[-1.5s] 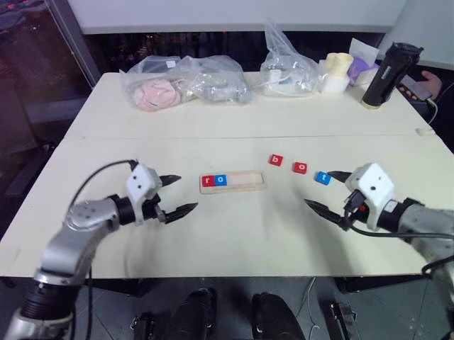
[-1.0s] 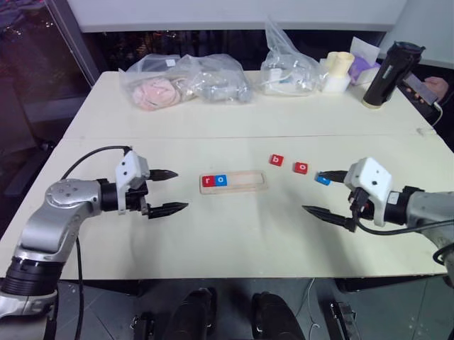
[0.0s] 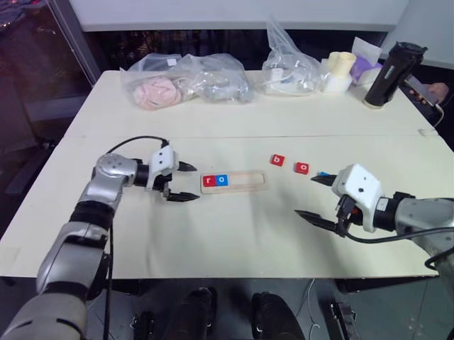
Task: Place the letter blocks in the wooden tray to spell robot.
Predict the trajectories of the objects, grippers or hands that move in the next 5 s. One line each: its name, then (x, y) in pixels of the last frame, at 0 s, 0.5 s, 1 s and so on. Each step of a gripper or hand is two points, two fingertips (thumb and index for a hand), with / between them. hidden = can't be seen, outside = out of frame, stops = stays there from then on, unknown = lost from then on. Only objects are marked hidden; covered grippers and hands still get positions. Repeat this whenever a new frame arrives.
wooden tray: (235, 182) (235, 182) (235, 182) (237, 182) (239, 182) (239, 182) (241, 187) (250, 202) (256, 209) (260, 215) (265, 220)
red letter r block: (209, 181) (209, 181) (209, 181) (211, 180) (214, 180) (214, 180) (216, 184) (223, 196) (230, 204) (233, 210) (238, 215)
blue letter o block: (222, 180) (222, 180) (222, 180) (224, 180) (227, 179) (227, 179) (230, 184) (237, 198) (244, 206) (248, 210) (253, 216)
left gripper: (197, 170)/(200, 197) (201, 170)/(205, 196) (206, 171)/(210, 194) (209, 171)/(214, 194) (212, 171)/(218, 193) (213, 171)/(218, 193) (215, 175)/(218, 198) (223, 187)/(223, 211) (230, 195)/(230, 219) (233, 200)/(235, 225) (237, 205)/(240, 232)
right gripper: (310, 178)/(294, 210) (309, 181)/(293, 213) (309, 184)/(291, 216) (308, 186)/(291, 217) (308, 188)/(290, 219) (308, 187)/(290, 218) (308, 185)/(290, 216) (307, 185)/(288, 216) (303, 187)/(285, 218) stops
human hand: (426, 86)/(411, 91) (423, 86)/(409, 93) (421, 86)/(408, 94) (424, 89)/(410, 96) (429, 91)/(414, 99) stops

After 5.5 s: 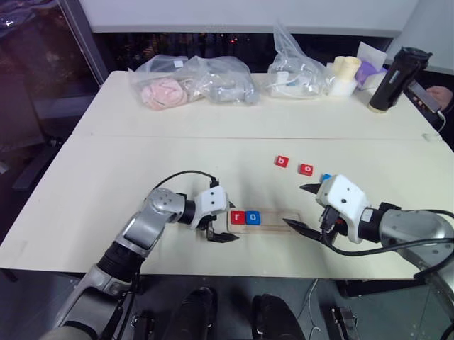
wooden tray: (264, 221) (261, 220) (258, 219) (255, 219) (253, 217) (253, 217) (253, 217) (253, 217) (255, 220) stops
red letter r block: (238, 217) (234, 217) (231, 217) (228, 216) (224, 216) (224, 216) (224, 216) (224, 216) (227, 217) stops
blue letter o block: (253, 217) (249, 217) (246, 216) (243, 215) (239, 215) (239, 215) (239, 215) (239, 215) (242, 216) stops
red letter b block: (282, 161) (278, 160) (274, 158) (270, 157) (267, 157) hidden (309, 168) (331, 211) (328, 219) stops
red letter o block: (306, 170) hidden hidden hidden hidden (294, 164) (294, 164) (294, 164) (297, 166) stops
blue letter t block: (329, 181) hidden hidden hidden hidden (313, 174) hidden (313, 174) (317, 176) stops
smartphone with white cable: (423, 97) (418, 93) (413, 90) (408, 86) (402, 86) (402, 86) (402, 86) (403, 86) (408, 88) stops
left gripper: (236, 208)/(239, 238) (224, 196)/(228, 227) (213, 185)/(217, 216) (204, 179)/(210, 210) (200, 178)/(209, 208) (201, 177)/(211, 206) (208, 178)/(216, 207) (214, 183)/(218, 215) (213, 184)/(217, 217) stops
right gripper: (299, 187)/(282, 219) (293, 175)/(271, 198) (287, 162)/(261, 177) (284, 154)/(255, 161) (278, 154)/(255, 154) (273, 155)/(258, 155) (316, 166)/(297, 167) (338, 210)/(318, 210) (339, 184)/(313, 205) (333, 204)/(326, 234) (326, 212)/(321, 228)
human hand: (427, 90)/(414, 99) (422, 85)/(409, 95) (417, 81)/(404, 92) (411, 76)/(399, 88) (406, 76)/(393, 88) (406, 76)/(393, 88) (404, 76)/(392, 88) (406, 76)/(394, 88) (414, 80)/(399, 90) (411, 78)/(399, 90) (415, 82)/(402, 91)

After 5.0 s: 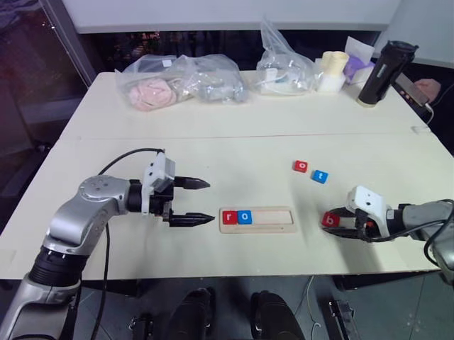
red letter b block: (331, 220) (298, 219) (266, 217) (262, 215) (262, 217) (262, 217) (260, 217) (255, 215) stops
red letter o block: (300, 166) (301, 166) (302, 166) (302, 166) (302, 166) (302, 166) (299, 166) (294, 164) (310, 178) (326, 191) (323, 212)
smartphone with white cable: (411, 89) (413, 90) (416, 91) (414, 91) (414, 91) (415, 91) (411, 88) (403, 86) stops
left gripper: (211, 186)/(215, 217) (210, 189)/(214, 222) (210, 192)/(214, 227) (209, 193)/(213, 229) (209, 191)/(213, 226) (209, 190)/(214, 225) (212, 186)/(217, 220) stops
right gripper: (326, 212)/(321, 228) (294, 211)/(292, 227) (262, 209)/(262, 225) (258, 206)/(258, 222) (255, 204)/(255, 229) (257, 183)/(258, 216) (309, 150)/(279, 159) (308, 161)/(282, 164) (321, 174)/(298, 177) (334, 187)/(314, 189) (331, 205)/(311, 210)
human hand: (415, 82)/(402, 91) (417, 81)/(404, 92) (419, 81)/(406, 93) (418, 84)/(404, 93) (419, 84)/(404, 93) (418, 82)/(405, 93) (415, 83)/(406, 90) (405, 77)/(394, 89) stops

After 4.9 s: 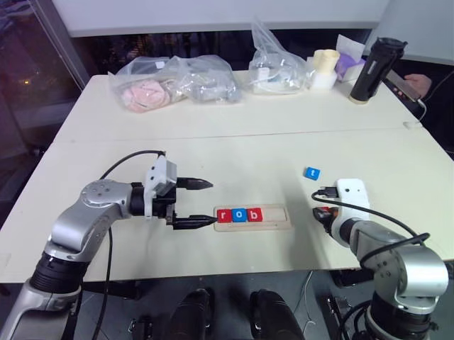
red letter o block: (323, 211) (321, 214) (321, 216) (321, 216) (317, 213) (290, 216) (279, 218) stops
smartphone with white cable: (402, 86) (408, 87) (408, 88) (410, 87) (410, 87) (414, 89) stops
right gripper: (333, 208)/(314, 209) (326, 192)/(302, 213) (322, 198)/(311, 227) (318, 203)/(314, 232) (315, 206)/(313, 223) (287, 208)/(287, 225) (276, 211)/(276, 227) (275, 210)/(275, 227) (274, 209)/(274, 226) (273, 205)/(272, 229) (275, 200)/(275, 230)
human hand: (405, 76)/(394, 89) (410, 78)/(398, 90) (409, 83)/(402, 91) (415, 77)/(402, 90) (415, 81)/(402, 89) (417, 81)/(405, 92) stops

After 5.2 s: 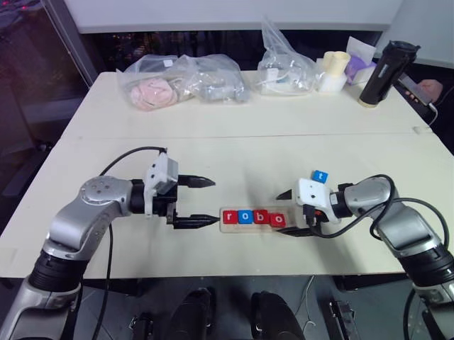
red letter o block: (277, 220) (277, 219) (277, 219) (277, 217) (277, 215) (276, 214) (273, 214) (272, 215) stops
right gripper: (275, 198)/(276, 230) (278, 197)/(278, 229) (282, 197)/(281, 227) (282, 195)/(281, 226) (282, 191)/(281, 222) (286, 184)/(284, 214) (285, 183)/(282, 213) (297, 174)/(287, 200) (329, 153)/(302, 167) (329, 163)/(299, 170) (328, 170)/(301, 173)

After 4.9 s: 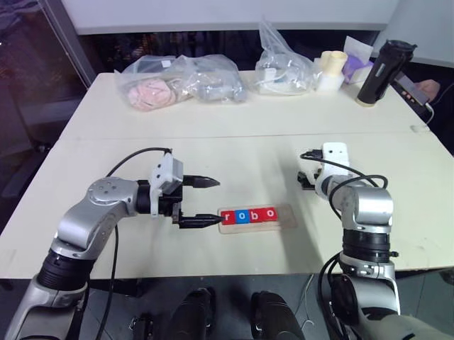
blue letter t block: (319, 176) (314, 174) (315, 176) (311, 206) (314, 213) (315, 215) (315, 214) (311, 210) (298, 214) (290, 215) (286, 214)
right gripper: (329, 170)/(299, 173) (323, 171)/(305, 171) (325, 174)/(306, 176) (319, 199)/(304, 210) (323, 195)/(304, 217) (320, 194)/(314, 224) (313, 199)/(313, 225) (310, 201)/(310, 219) (296, 206)/(297, 223) (287, 207)/(290, 223) (282, 206)/(286, 222)

